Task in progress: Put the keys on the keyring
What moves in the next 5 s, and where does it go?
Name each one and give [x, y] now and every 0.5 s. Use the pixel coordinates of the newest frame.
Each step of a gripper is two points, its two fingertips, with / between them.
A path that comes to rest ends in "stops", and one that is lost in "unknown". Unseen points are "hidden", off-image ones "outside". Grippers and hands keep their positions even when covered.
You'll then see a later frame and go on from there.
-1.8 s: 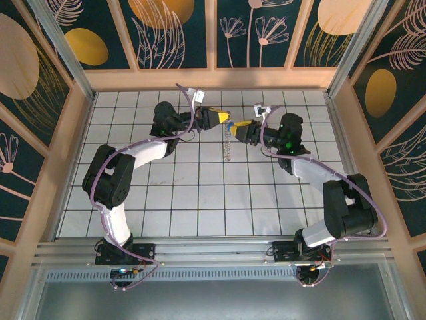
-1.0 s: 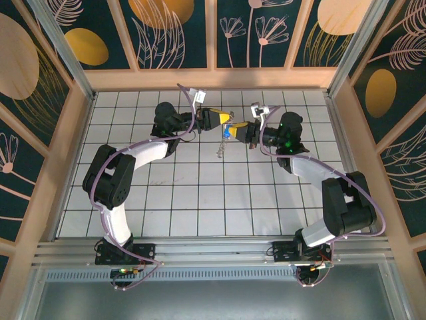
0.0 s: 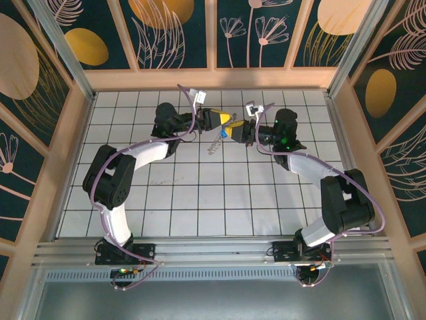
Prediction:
robot's right gripper: [226, 129]/[227, 127] [245, 128]/[248, 125] [238, 117]/[240, 116] [234, 117]/[236, 116] [236, 116]/[239, 114] [234, 117]/[236, 116] [232, 119]/[232, 119] [235, 116]/[235, 116] [231, 119]/[232, 119] stops

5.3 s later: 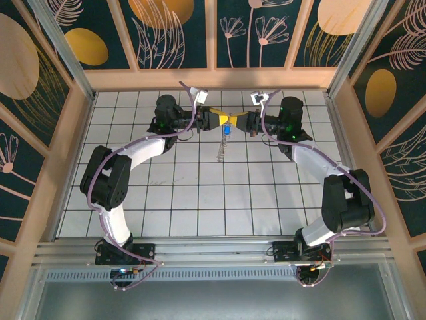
metal keyring plate with small rings: [225, 138] [227, 138] [229, 139] [229, 139] [227, 139] [227, 139] [228, 138] [230, 137] [229, 132] [228, 128] [228, 134]
robot's right gripper: [231, 119]/[231, 118] [230, 119]/[230, 119] [234, 118]/[235, 116] [242, 128]/[245, 125] [233, 137]/[237, 133] [227, 139]/[231, 134] [228, 135]/[228, 135] [231, 134]/[231, 133] [231, 132]/[231, 132] [232, 131]/[232, 131] [235, 126]/[235, 126]

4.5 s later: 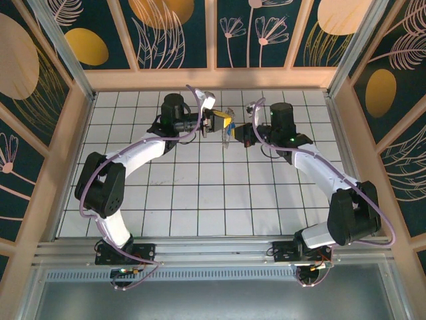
metal keyring plate with small rings: [228, 128] [228, 134] [227, 140] [228, 141] [227, 138] [228, 137] [229, 144] [228, 140] [229, 138] [228, 141] [235, 133]
key with blue tag: [231, 129] [232, 126] [232, 123] [233, 123] [233, 124] [233, 124] [233, 125] [233, 125] [234, 124] [236, 124] [239, 119]
robot's right gripper: [232, 131]/[232, 131] [235, 126]/[235, 126] [231, 125]/[231, 125] [235, 127]/[235, 127] [233, 128]/[234, 128] [232, 129]/[232, 128] [235, 127]/[235, 127] [231, 131]/[231, 131] [236, 127]/[236, 127] [237, 128]/[237, 128] [241, 122]/[241, 122]

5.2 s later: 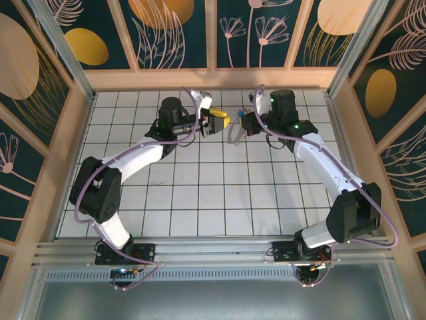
metal keyring plate with small rings: [238, 127] [229, 110] [217, 111] [208, 130] [207, 135] stops
key with blue tag: [241, 115] [231, 102] [221, 116] [215, 149] [210, 153] [202, 161] stops
robot's left gripper: [226, 115]/[229, 119] [200, 105]/[206, 107] [188, 102]/[196, 104] [190, 108]/[197, 109] [191, 109]/[198, 110] [192, 110]/[202, 112] [165, 111]/[185, 114] [130, 135]/[156, 133] [116, 151]/[141, 147] [114, 147]/[139, 144] [113, 143]/[137, 140]
robot's right gripper: [241, 119]/[241, 119] [235, 111]/[235, 111] [222, 105]/[223, 105] [215, 146]/[215, 146] [210, 153]/[211, 153] [203, 162]/[215, 161] [248, 127]/[267, 128] [285, 126]/[307, 133] [292, 141]/[315, 147] [291, 146]/[314, 151] [291, 141]/[314, 145]

